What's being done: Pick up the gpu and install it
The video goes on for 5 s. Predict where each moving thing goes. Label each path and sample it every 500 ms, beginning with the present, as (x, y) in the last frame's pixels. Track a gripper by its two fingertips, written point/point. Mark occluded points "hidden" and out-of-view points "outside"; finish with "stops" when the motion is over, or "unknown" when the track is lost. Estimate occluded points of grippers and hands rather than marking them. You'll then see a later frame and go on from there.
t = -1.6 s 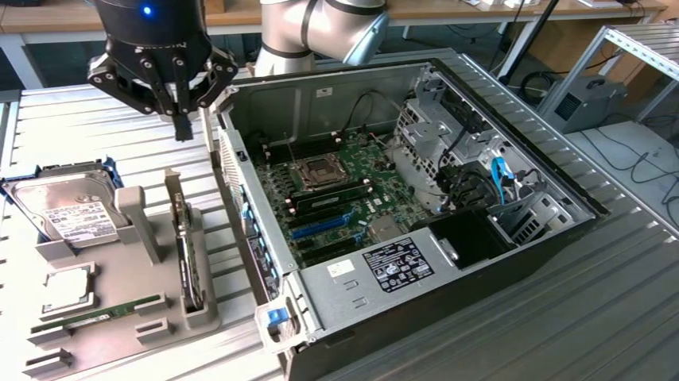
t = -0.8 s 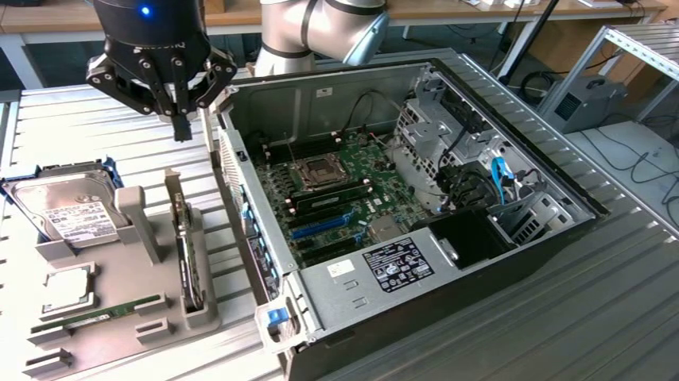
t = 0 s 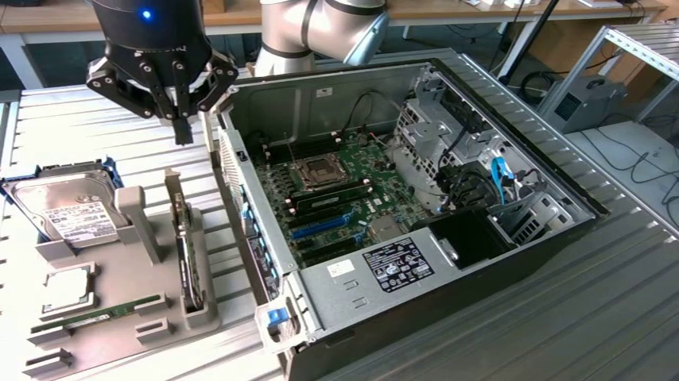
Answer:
gripper: (186, 138)/(185, 138) (186, 140)/(186, 140) (187, 141)/(186, 141) (188, 144)/(187, 144) (189, 150)/(189, 150) (191, 155)/(190, 155) stops

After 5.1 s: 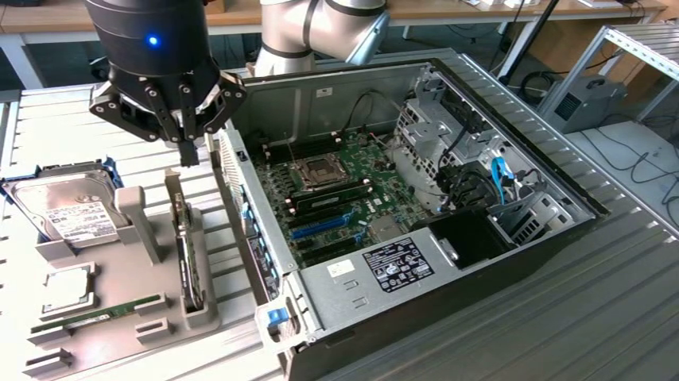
gripper: (192, 160)/(191, 160) (192, 161)/(191, 161) (192, 162)/(192, 162) (193, 163)/(192, 163) (193, 164)/(192, 164) (193, 164)/(193, 164) (193, 165)/(193, 165) (194, 166)/(193, 166) (194, 167)/(193, 167) (195, 170)/(194, 170) (196, 173)/(195, 173)

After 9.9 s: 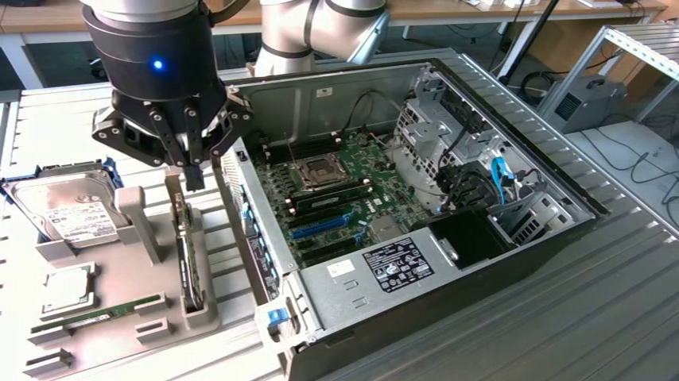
gripper: (198, 184)/(197, 184) (198, 185)/(197, 185) (198, 186)/(197, 186) (198, 186)/(197, 186) (198, 186)/(197, 186) (200, 186)/(194, 187) (210, 184)/(184, 188) (214, 182)/(180, 189) stops

